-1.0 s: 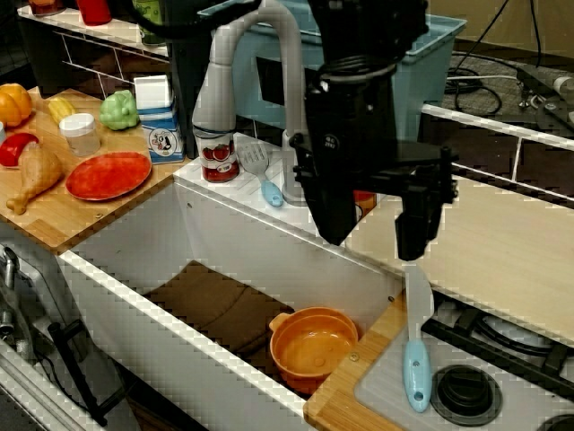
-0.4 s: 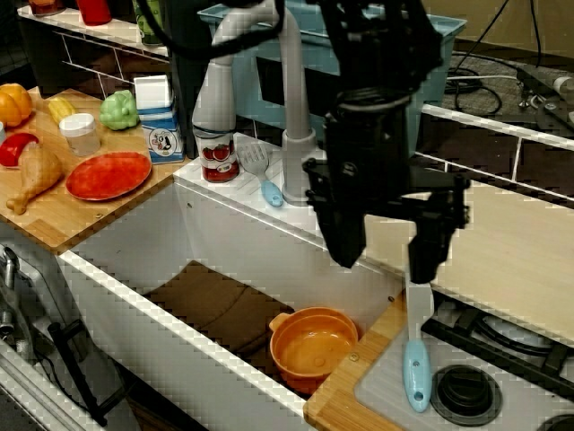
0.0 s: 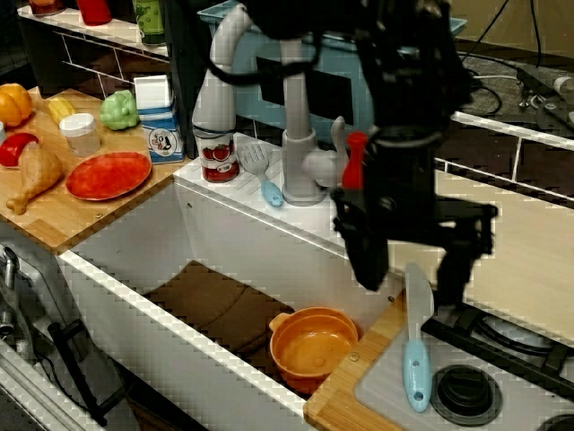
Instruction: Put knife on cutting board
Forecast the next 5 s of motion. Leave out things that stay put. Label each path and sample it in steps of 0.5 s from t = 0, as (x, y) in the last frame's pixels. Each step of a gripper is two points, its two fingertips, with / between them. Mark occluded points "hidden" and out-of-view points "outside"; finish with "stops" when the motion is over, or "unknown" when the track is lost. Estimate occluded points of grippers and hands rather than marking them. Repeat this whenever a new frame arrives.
toy knife with blue handle: (417, 339) (417, 339) (417, 339) (417, 339) (417, 339) (401, 336) (390, 321) (409, 257) (452, 226) (495, 196) (473, 241)
black two-finger gripper: (372, 288)/(448, 305) (385, 317)/(461, 333) (377, 333)/(451, 348) (375, 342)/(448, 357) (370, 354)/(442, 373) (381, 354)/(417, 363) (370, 339)/(404, 348) (389, 277)/(425, 281) (432, 248)/(469, 251) (476, 219)/(512, 220) (455, 262)/(490, 264)

